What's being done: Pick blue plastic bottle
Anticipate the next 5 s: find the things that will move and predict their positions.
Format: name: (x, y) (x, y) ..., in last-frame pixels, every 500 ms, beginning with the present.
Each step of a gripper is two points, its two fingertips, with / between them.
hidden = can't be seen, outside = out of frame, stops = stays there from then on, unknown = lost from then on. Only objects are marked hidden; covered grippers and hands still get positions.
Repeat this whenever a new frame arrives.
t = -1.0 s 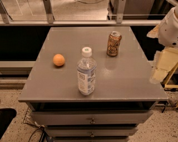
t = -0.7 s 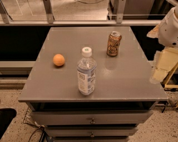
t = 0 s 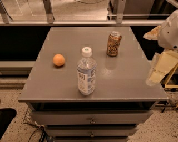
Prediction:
clear plastic bottle with blue and white label: (86, 73) (86, 73) (86, 73) (86, 73) (86, 73) (86, 73) (86, 73) (86, 73) (86, 73) (85, 74) (80, 76)
robot gripper: (144, 37)/(148, 84) (137, 45)/(137, 93) (129, 54)/(126, 102) (121, 53)/(116, 100) (112, 53)/(105, 99) (111, 53)/(102, 99) (107, 53)/(97, 99) (103, 55)/(92, 99) (99, 57)/(87, 100) (90, 65)/(80, 92) (82, 69)/(74, 87)

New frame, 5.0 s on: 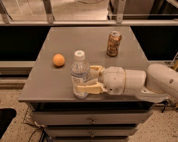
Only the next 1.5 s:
clear plastic bottle with blue and white label: (80, 76) (80, 76) (80, 74) (80, 72)
robot gripper: (82, 69)/(74, 87) (81, 69)/(73, 86) (81, 67)/(73, 85) (82, 66)/(73, 83)

